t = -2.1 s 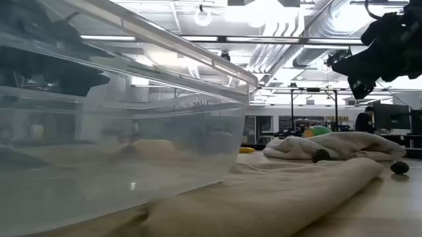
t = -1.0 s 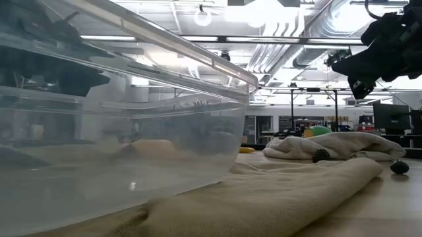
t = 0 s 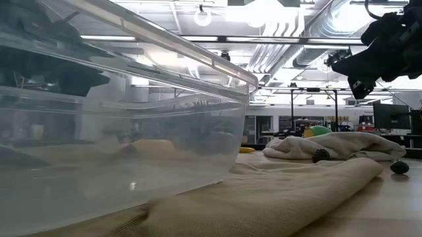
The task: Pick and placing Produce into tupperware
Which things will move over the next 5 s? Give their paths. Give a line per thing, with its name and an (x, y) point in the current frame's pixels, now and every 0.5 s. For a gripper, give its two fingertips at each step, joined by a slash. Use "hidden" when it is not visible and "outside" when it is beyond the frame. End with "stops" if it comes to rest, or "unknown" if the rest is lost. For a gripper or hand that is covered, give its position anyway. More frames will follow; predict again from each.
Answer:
robot's left gripper: (109, 71)/(103, 61) (105, 72)/(103, 58) (103, 73)/(106, 57) (107, 74)/(110, 60) (110, 75)/(113, 60) outside outside outside outside (132, 33)/(136, 26) (122, 46)/(126, 39)
robot's right gripper: (332, 69)/(332, 70) (332, 68)/(332, 68) (327, 68)/(327, 68) (325, 43)/(325, 43) (331, 15)/(331, 15) (334, 0)/(334, 0) (323, 6)/(323, 6) (297, 37)/(297, 38) (291, 42)/(292, 42) (295, 45)/(295, 45) (298, 79)/(301, 81)

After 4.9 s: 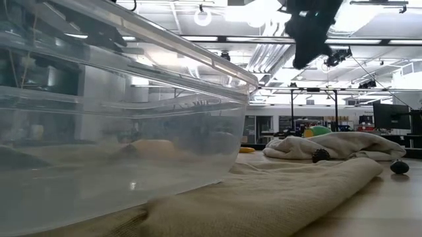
green toy vegetable with orange end: (318, 134) (318, 134) (318, 134) (318, 134) (318, 134) (319, 134) (319, 135) (320, 136) (319, 136) (309, 132) (282, 120)
robot's left gripper: (124, 45)/(127, 39) (116, 50)/(120, 43) (114, 51)/(118, 43) (112, 54)/(116, 47) (109, 57)/(113, 51) (102, 59)/(107, 53) (99, 60)/(104, 54) stops
robot's right gripper: (295, 71)/(298, 73) (311, 96)/(311, 98) (301, 103)/(310, 105) (301, 105)/(313, 105) (307, 108)/(320, 107) (310, 117)/(333, 114) (311, 131)/(333, 129) (310, 142)/(333, 142) (309, 142)/(329, 142) (304, 140)/(320, 142) (272, 120)/(286, 124)

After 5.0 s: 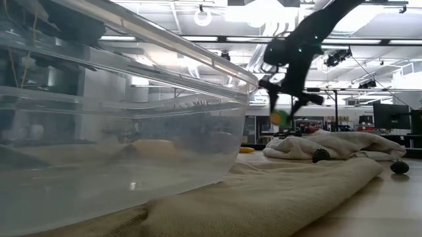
green toy vegetable with orange end: (280, 118) (236, 83) (213, 50) (201, 16) hidden hidden hidden (160, 10) (156, 32) (156, 45) (157, 53)
robot's left gripper: (97, 61)/(102, 55) (100, 58)/(104, 52) (117, 36)/(120, 25) (113, 12)/outside outside outside outside outside outside outside outside
robot's right gripper: (269, 117)/(282, 122) (226, 80)/(234, 91) (205, 44)/(209, 59) (196, 3)/(196, 23) outside outside outside outside/(167, 14) (122, 15)/(151, 60) (124, 40)/(153, 81) (126, 42)/(154, 84)

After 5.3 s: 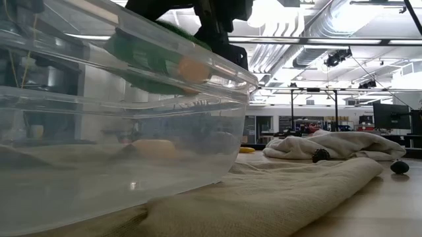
green toy vegetable with orange end: (158, 58) (66, 121) (31, 144) (32, 141) stops
robot's left gripper: outside outside outside outside (105, 14)/(105, 2) (113, 26)/(115, 15) stops
robot's right gripper: (122, 35)/(156, 87) (100, 12)/(136, 66) (145, 31)/(165, 56) (204, 57)/(219, 68) (237, 83)/(249, 88) (247, 103)/(256, 107) (243, 126)/(252, 128) (241, 138)/(250, 139) (238, 140)/(247, 142) (237, 143)/(246, 145) (239, 148)/(248, 149)

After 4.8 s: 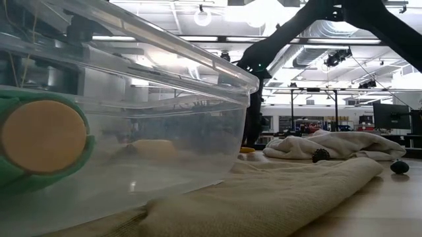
yellow toy banana: (244, 150) (244, 150) (244, 150) (244, 150) (244, 150) (244, 150) (244, 150) (243, 149) (242, 148) (224, 120) (214, 95)
robot's right gripper: (239, 148)/(248, 149) (241, 148)/(248, 149) (241, 148)/(248, 149) (241, 149)/(248, 150) (242, 150)/(247, 150) (243, 150)/(248, 151) (243, 150)/(247, 151) (244, 151)/(247, 151) (244, 150)/(245, 150) (220, 115)/(221, 116) (212, 84)/(213, 85)

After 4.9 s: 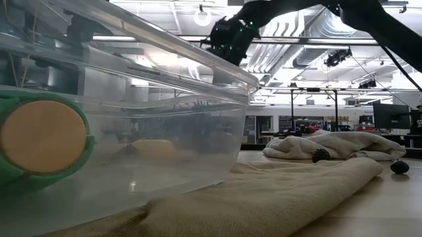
yellow toy banana: (214, 101) (215, 72) hidden hidden hidden hidden hidden hidden hidden hidden (156, 0)
robot's left gripper: (114, 26)/(116, 15) (114, 26)/(116, 15) (114, 26)/(116, 15) (114, 28)/(116, 18) (113, 28)/(116, 17) (113, 28)/(116, 18) (113, 30)/(116, 19) (113, 30)/(116, 20) (107, 2)/outside outside outside
robot's right gripper: (213, 91)/(214, 92) (213, 61)/(214, 62) (219, 33)/(221, 35) (227, 1)/(228, 4) outside outside outside outside outside outside (142, 17)/(145, 26)

